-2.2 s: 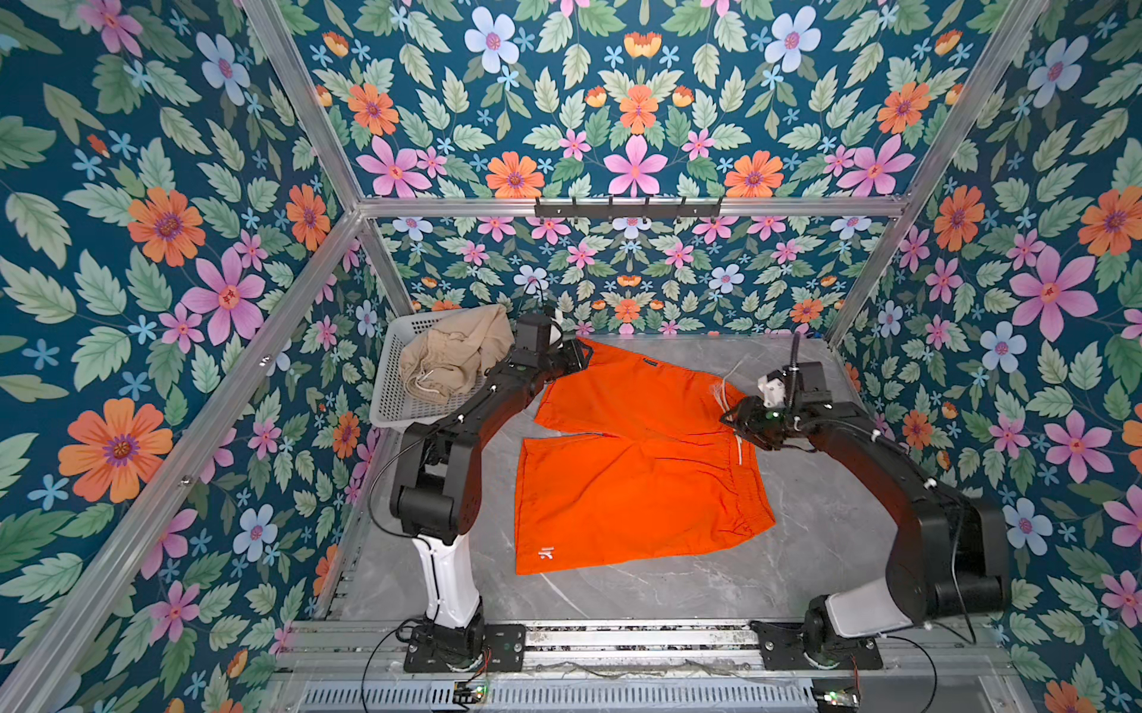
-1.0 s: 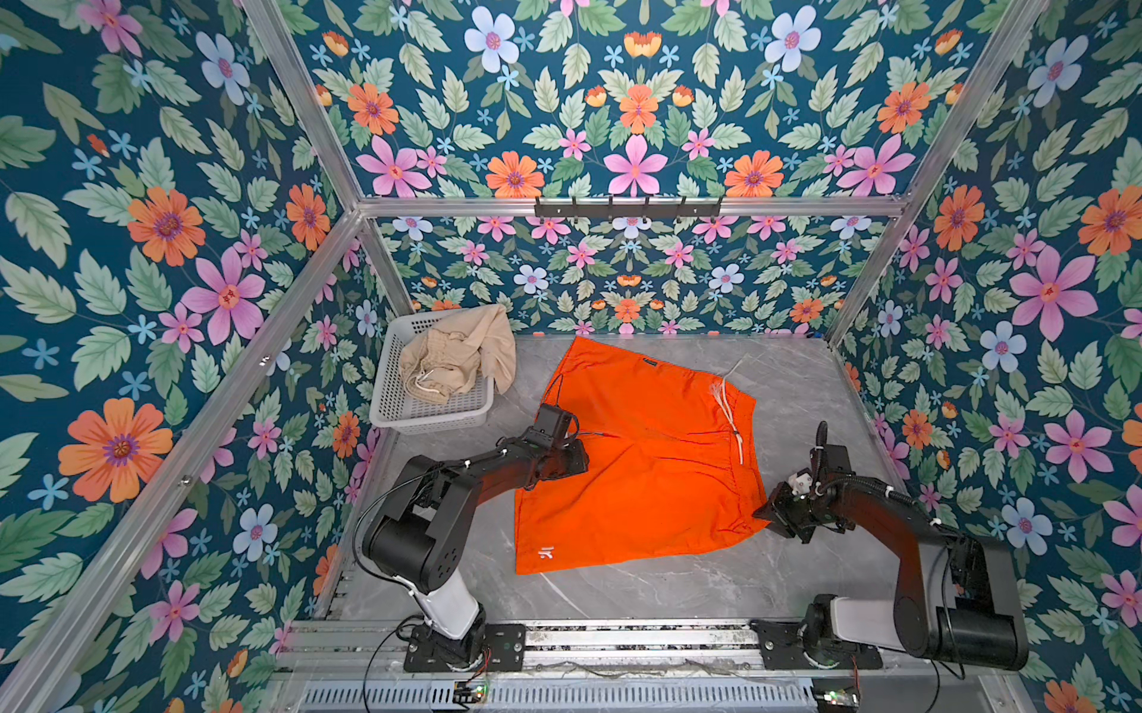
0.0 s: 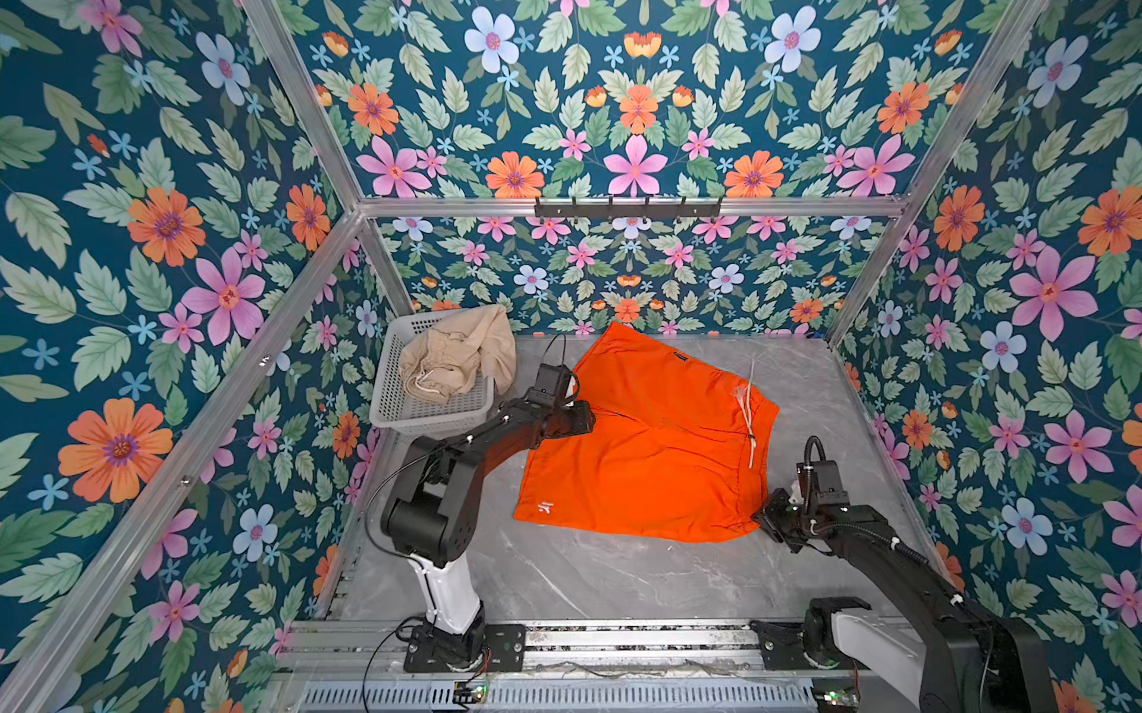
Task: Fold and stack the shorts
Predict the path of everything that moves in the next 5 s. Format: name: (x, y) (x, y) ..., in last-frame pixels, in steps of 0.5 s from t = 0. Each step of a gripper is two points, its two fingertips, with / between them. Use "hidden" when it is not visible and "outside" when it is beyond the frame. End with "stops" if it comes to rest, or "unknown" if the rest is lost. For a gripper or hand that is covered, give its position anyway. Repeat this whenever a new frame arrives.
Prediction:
orange shorts: (649, 440) (648, 439) (648, 438) (646, 444) (644, 451) (640, 462) (641, 445) stops
robot's left gripper: (578, 423)/(595, 420) (523, 480)/(538, 466) (512, 522)/(523, 507) (515, 523)/(524, 511) (517, 514)/(518, 513) (492, 519)/(492, 519) (480, 451)/(481, 451) (502, 385)/(503, 385) (534, 345)/(535, 345) (531, 341)/(532, 341) (531, 352)/(532, 352)
robot's right gripper: (751, 517)/(754, 521) (747, 507)/(751, 511) (746, 506)/(750, 510) (747, 508)/(750, 512) (747, 511)/(751, 515) (746, 550)/(749, 553) (757, 510)/(759, 512) (758, 483)/(760, 485) (760, 479)/(762, 481) (762, 478)/(764, 480) (757, 487)/(759, 489)

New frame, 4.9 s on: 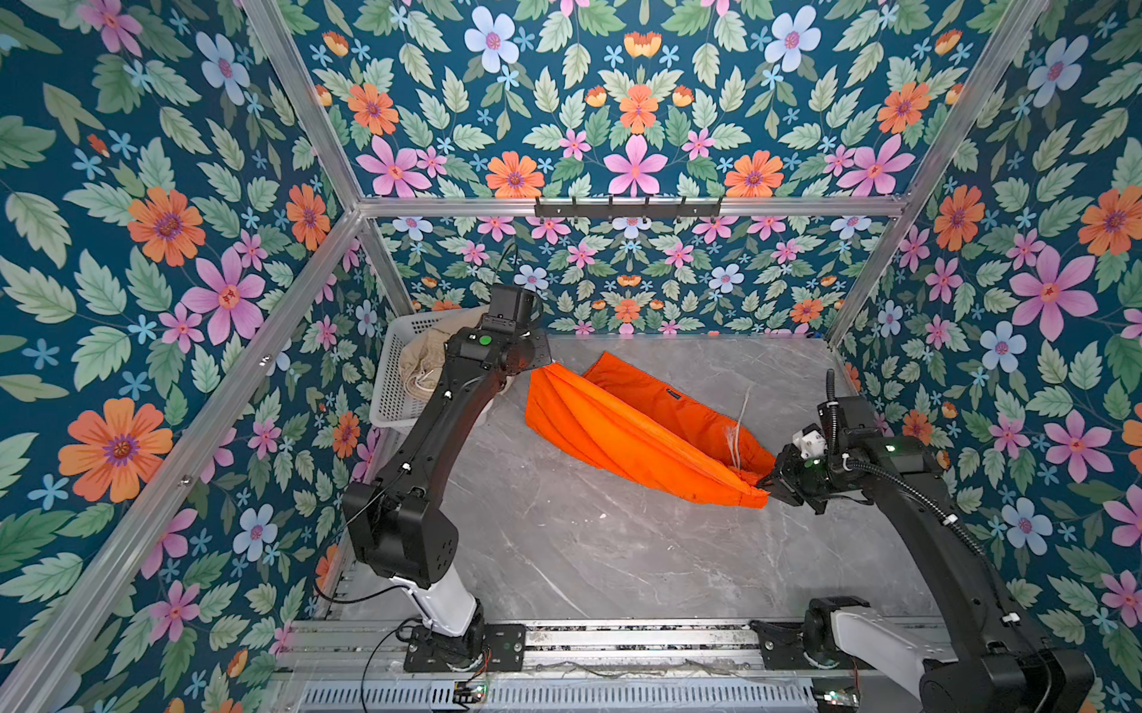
robot's left gripper: (531, 351)/(531, 351) (538, 354)/(539, 354) (554, 355)/(555, 355) (575, 354)/(576, 354) (569, 348)/(586, 343) (570, 400)/(585, 395) (558, 439)/(573, 433) (551, 483)/(567, 475) (570, 414)/(584, 410) (570, 416)/(582, 412) (562, 399)/(577, 394)
robot's right gripper: (758, 486)/(760, 488) (756, 488)/(758, 490) (756, 489)/(758, 492) (758, 481)/(759, 485) (780, 433)/(790, 454) (733, 465)/(745, 480) (728, 476)/(740, 490) (743, 457)/(759, 468) (696, 461)/(711, 469) (697, 472)/(712, 481) (696, 455)/(711, 464)

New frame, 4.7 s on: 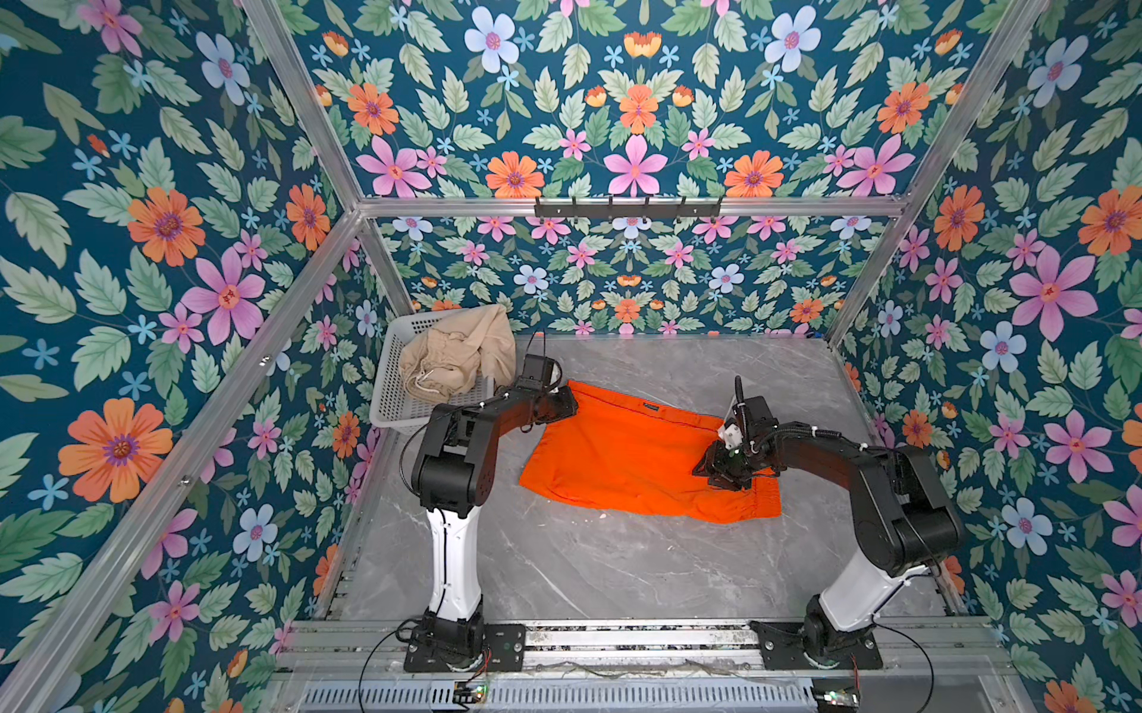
orange shorts: (644, 456) (642, 456) (642, 456) (642, 456) (641, 453) (636, 448) (637, 449) (638, 449) (640, 449) (662, 458) (700, 454)
robot's left gripper: (564, 410)/(576, 406) (578, 379)/(595, 377) (705, 438)/(717, 456) (755, 496)/(758, 524) (743, 500)/(745, 524) (737, 490)/(738, 493) (739, 484)/(740, 487) (739, 486)/(741, 489) (735, 473)/(743, 492) (647, 422)/(663, 429) (589, 449)/(603, 445)
robot's right gripper: (695, 475)/(709, 483) (719, 431)/(733, 442) (787, 466)/(793, 485) (785, 476)/(790, 495) (784, 482)/(789, 501) (777, 481)/(782, 506) (757, 471)/(759, 499) (749, 460)/(750, 487) (742, 463)/(744, 474) (764, 455)/(767, 459) (798, 421)/(802, 423)

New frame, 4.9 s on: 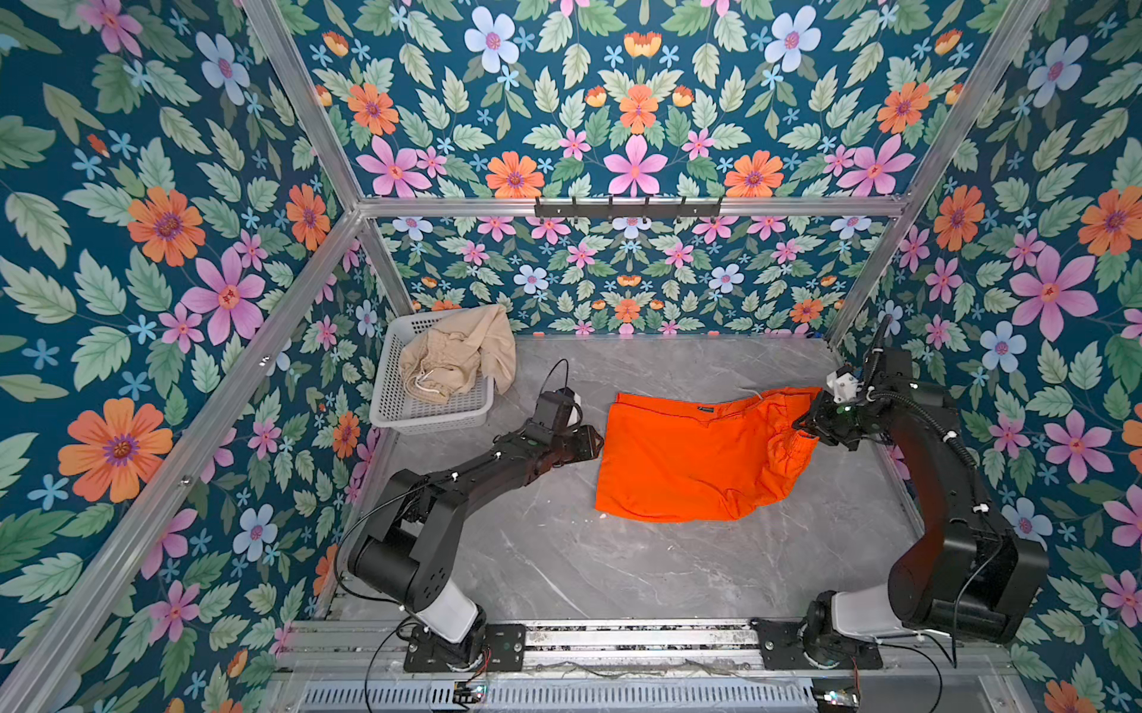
orange shorts: (699, 455) (704, 449) (701, 446) (691, 449) (686, 451) (682, 453) (679, 454) (677, 453) stops
robot's left gripper: (589, 445)/(603, 442) (607, 457)/(618, 452) (621, 457)/(625, 455) (624, 455)/(626, 454) (626, 455)/(628, 454) (627, 455)/(629, 454) (604, 442)/(615, 437) (644, 430)/(650, 429) (630, 451)/(635, 449) stops
robot's right gripper: (794, 425)/(799, 428) (787, 405)/(793, 407) (748, 399)/(753, 399) (707, 403)/(712, 402) (675, 409)/(680, 409) (658, 427)/(663, 427) (628, 434)/(651, 435) (675, 435)/(693, 443) (697, 470)/(716, 479) (702, 461)/(718, 470) (714, 487)/(734, 497)

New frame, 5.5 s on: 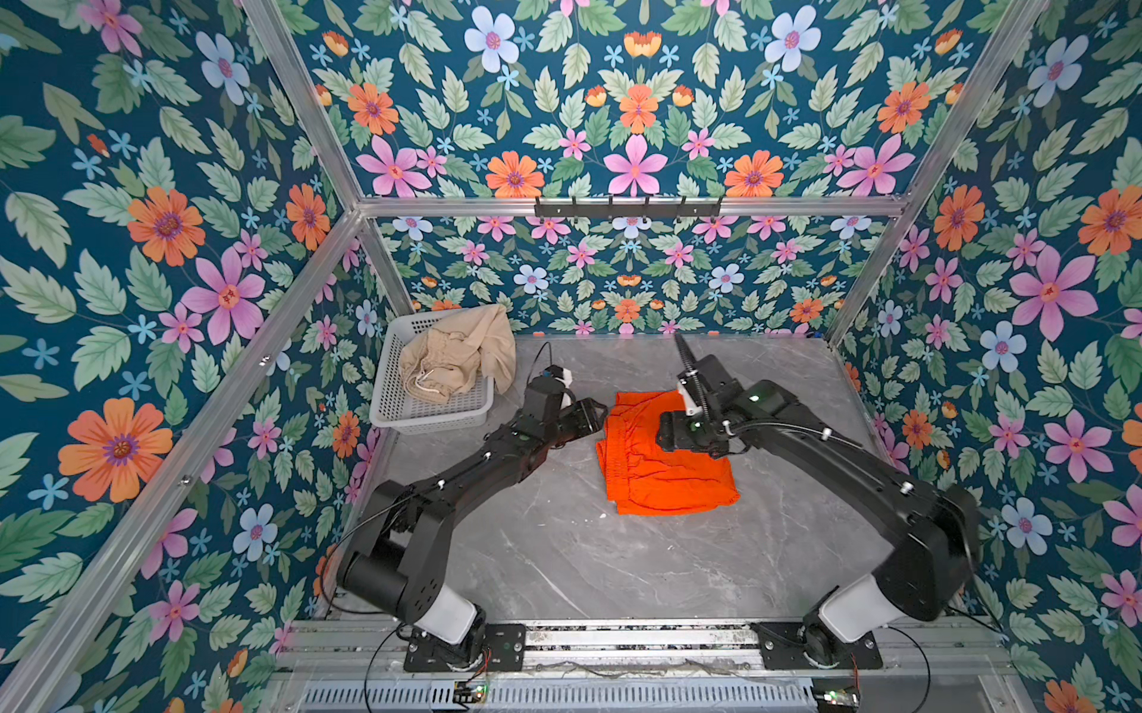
orange shorts: (667, 453) (667, 453) (693, 440) (732, 421) (771, 402) (783, 399) stops
robot's left gripper: (587, 417)/(605, 409) (535, 442)/(554, 432) (535, 444)/(553, 434) (538, 440)/(556, 429) (540, 429)/(558, 419) (539, 426)/(558, 416) (532, 408)/(552, 398) (451, 381)/(477, 369) (421, 378)/(450, 367) (432, 387)/(451, 380) (442, 336)/(443, 335)
robot's right gripper: (659, 439)/(694, 441) (607, 462)/(637, 457) (636, 462)/(648, 460) (700, 426)/(711, 425) (733, 411)/(744, 411) (740, 408)/(750, 408) (742, 388)/(765, 387) (685, 418)/(708, 414) (653, 451)/(676, 446) stops

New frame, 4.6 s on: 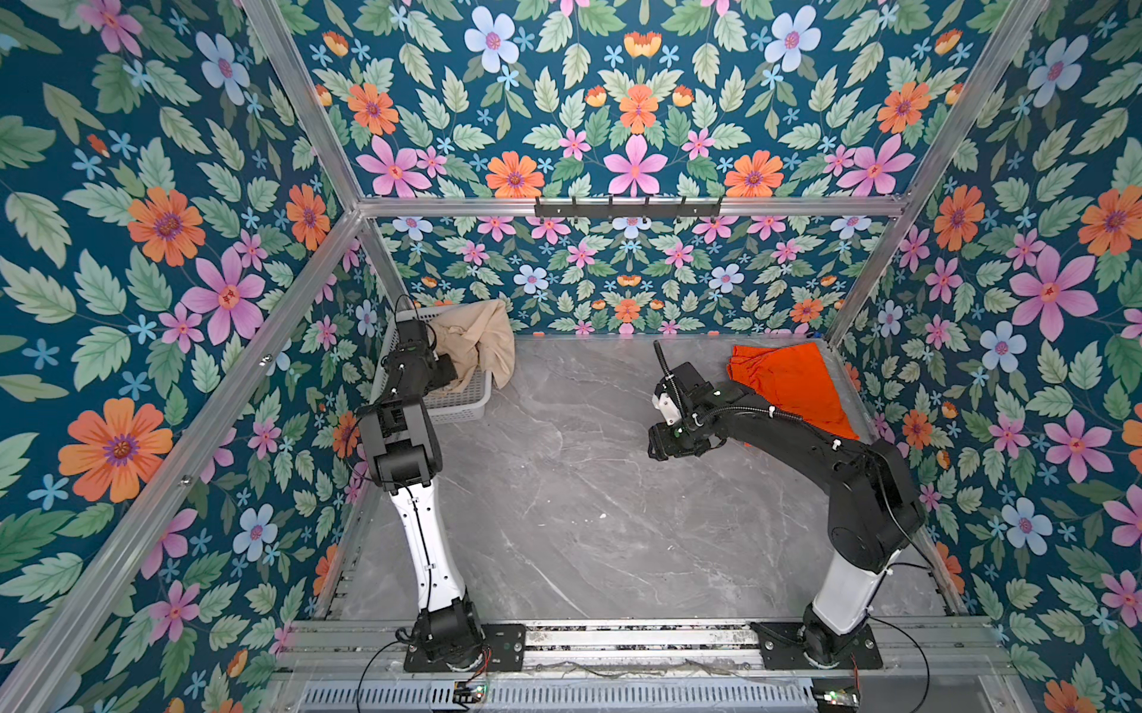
beige shorts: (460, 348) (464, 326) (512, 327) (614, 419) (619, 472) stops
robot's left gripper: (442, 377)/(445, 376) (439, 295)/(441, 295) (516, 243)/(518, 243) (576, 360)/(578, 360) (588, 407)/(611, 409) (518, 428)/(542, 419) (539, 434)/(564, 433) (562, 429)/(587, 436) (575, 428)/(600, 438) (577, 430)/(591, 438) (604, 411)/(605, 412)
robot's right gripper: (651, 454)/(674, 449) (651, 441)/(674, 437) (661, 425)/(685, 422) (682, 432)/(708, 431) (667, 442)/(694, 440) (590, 472)/(614, 453) (589, 453)/(615, 446) (628, 444)/(654, 440) (640, 442)/(668, 436) (647, 442)/(674, 437) (641, 428)/(662, 409)

